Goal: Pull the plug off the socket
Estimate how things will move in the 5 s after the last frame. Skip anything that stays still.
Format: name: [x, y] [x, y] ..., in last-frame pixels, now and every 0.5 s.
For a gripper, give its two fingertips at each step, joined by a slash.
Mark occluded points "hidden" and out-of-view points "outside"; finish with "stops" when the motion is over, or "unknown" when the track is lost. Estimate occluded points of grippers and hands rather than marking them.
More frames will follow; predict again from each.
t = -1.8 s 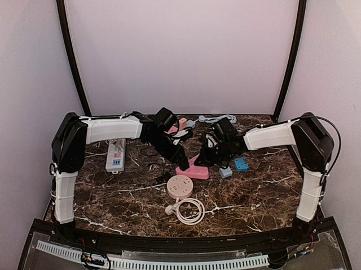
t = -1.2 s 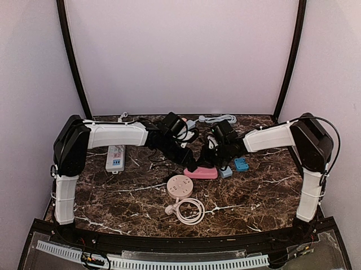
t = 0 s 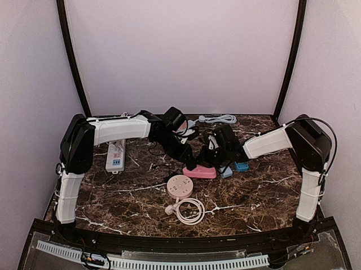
black power adapter: [191, 164] [191, 158] [180, 151] [164, 148] [176, 153] [186, 157] stops
robot's left gripper: [187, 160]/[192, 162] [188, 155]/[192, 156] [178, 148]/[183, 149] [159, 144]/[164, 143] [174, 153]/[178, 151] [175, 155]/[183, 152] [167, 130]/[180, 129] [159, 126]/[171, 125] [164, 132]/[173, 127] [167, 135]/[173, 129] [170, 132]/[172, 129]
robot's right gripper: [195, 163]/[195, 163] [196, 163]/[196, 163] [199, 163]/[199, 163] [203, 153]/[205, 154] [206, 149]/[209, 149] [207, 150]/[210, 151] [207, 149]/[215, 149] [207, 149]/[218, 150] stops

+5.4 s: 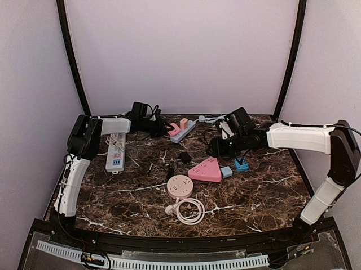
flat pink square plug: [174, 129] [172, 133] [171, 139] [170, 145] [170, 148] [170, 149] [169, 150] [169, 151] [168, 153] [165, 156] [164, 156]
light blue power strip: [183, 132] [182, 135] [179, 141] [178, 145] [178, 148] [178, 149] [178, 150] [177, 151] [175, 153] [174, 155] [173, 156]
small peach cube charger: [184, 123] [182, 127] [180, 132] [178, 136] [179, 138] [178, 140] [178, 141] [177, 142] [175, 144] [174, 146] [173, 146]
robot's left gripper: [172, 131]/[173, 129] [171, 134]/[173, 132] [169, 142]/[171, 141] [169, 147]/[171, 146] [169, 151]/[171, 150] [169, 152]/[171, 150] [168, 153]/[170, 151] [169, 152]/[171, 151] [166, 156]/[168, 154] [164, 158]/[166, 157] [163, 158]/[165, 157]
robot's right gripper: [206, 152]/[217, 153] [205, 155]/[216, 155] [200, 152]/[211, 153] [197, 152]/[207, 154] [192, 150]/[202, 152] [189, 147]/[200, 149] [187, 146]/[197, 148] [182, 147]/[189, 148] [179, 148]/[179, 148] [173, 156]/[173, 156] [172, 158]/[173, 158]

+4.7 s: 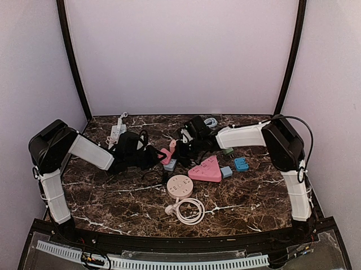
flat pink square plug: [165, 156] [164, 157] [165, 156] [153, 147] [129, 135] [84, 150] [85, 160] [86, 162] [88, 163] stops
robot's left gripper: [164, 158]/[166, 157] [163, 158]/[165, 157] [164, 157]/[166, 155] [160, 155]/[162, 153] [128, 134]/[130, 132] [81, 147]/[84, 146] [82, 160]/[85, 159] [82, 161]/[87, 160] [84, 159]/[92, 157] [85, 151]/[95, 147] [113, 140]/[122, 135]
robot's right gripper: [172, 157]/[172, 158] [172, 157]/[172, 157] [172, 157]/[172, 157] [170, 158]/[170, 158] [169, 153]/[170, 153] [170, 146]/[173, 146] [173, 145]/[176, 145] [173, 146]/[177, 146] [174, 146]/[180, 145] [168, 142]/[180, 139] [172, 140]/[184, 134]

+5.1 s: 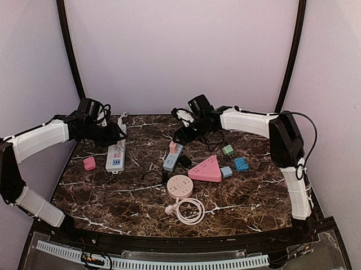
black power adapter: [185, 161] [185, 161] [185, 161] [185, 161] [176, 164] [171, 166] stops
light blue power strip: [173, 156] [173, 156] [173, 156] [172, 156] [160, 163] [155, 166] stops
small peach cube charger: [173, 147] [173, 147] [173, 147] [172, 146] [160, 153] [155, 156] stops
robot's left gripper: [118, 141]/[126, 137] [129, 147]/[137, 142] [133, 150]/[141, 145] [138, 151]/[145, 146] [146, 156]/[151, 152] [149, 159]/[150, 157] [148, 167]/[148, 166] stops
robot's right gripper: [173, 142]/[184, 134] [170, 147]/[178, 139] [170, 152]/[176, 145] [170, 152]/[174, 147] [154, 160]/[161, 155] stops

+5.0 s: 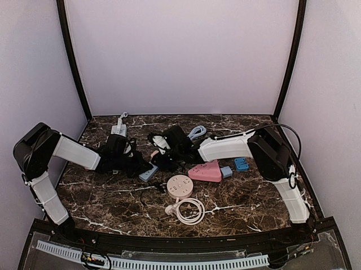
small peach cube charger: [155, 156] [156, 156] [156, 156] [156, 156] [155, 155] [152, 151] [155, 138] [184, 132] hidden [248, 147] [248, 146]
robot's left gripper: [150, 168]/[151, 168] [151, 168]/[151, 168] [151, 168]/[152, 168] [152, 168]/[152, 168] [151, 169]/[151, 168] [150, 169]/[150, 168] [148, 167]/[148, 166] [145, 165]/[145, 165] [144, 157]/[144, 157] [141, 151]/[141, 150] [138, 150]/[140, 149]
robot's right gripper: [152, 162]/[159, 157] [153, 162]/[159, 157] [154, 162]/[160, 157] [153, 162]/[160, 157] [154, 161]/[161, 156] [153, 162]/[160, 157] [148, 143]/[155, 138] [175, 130]/[183, 128] [229, 140]/[237, 141] [244, 147]/[252, 149] [243, 147]/[253, 149]

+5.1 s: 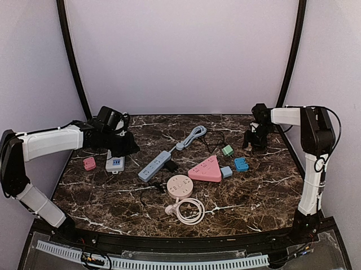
white power strip: [116, 148] [116, 148] [116, 148] [116, 148] [116, 148] [116, 149] [124, 164] [130, 177] stops
white charger with bundled cable: hidden hidden [115, 141] [115, 141] [115, 141] [115, 141] [122, 157] [128, 170] [129, 172] [129, 169] [129, 165]
robot's left gripper: [138, 150]/[139, 149] [127, 142]/[133, 140] [105, 129]/[117, 125] [110, 132]/[121, 131] [111, 138]/[119, 138] [114, 138]/[119, 138] [120, 151]/[125, 151] [128, 166]/[134, 166] [128, 168]/[134, 167] [128, 167]/[134, 167] [130, 158]/[136, 158]
robot's right gripper: [243, 147]/[254, 150] [238, 144]/[254, 148] [226, 137]/[243, 139] [222, 132]/[239, 134] [209, 133]/[226, 134] [188, 137]/[204, 138] [164, 142]/[177, 143] [141, 156]/[146, 157] [139, 166]/[139, 166] [136, 168]/[136, 168] [136, 167]/[136, 167]

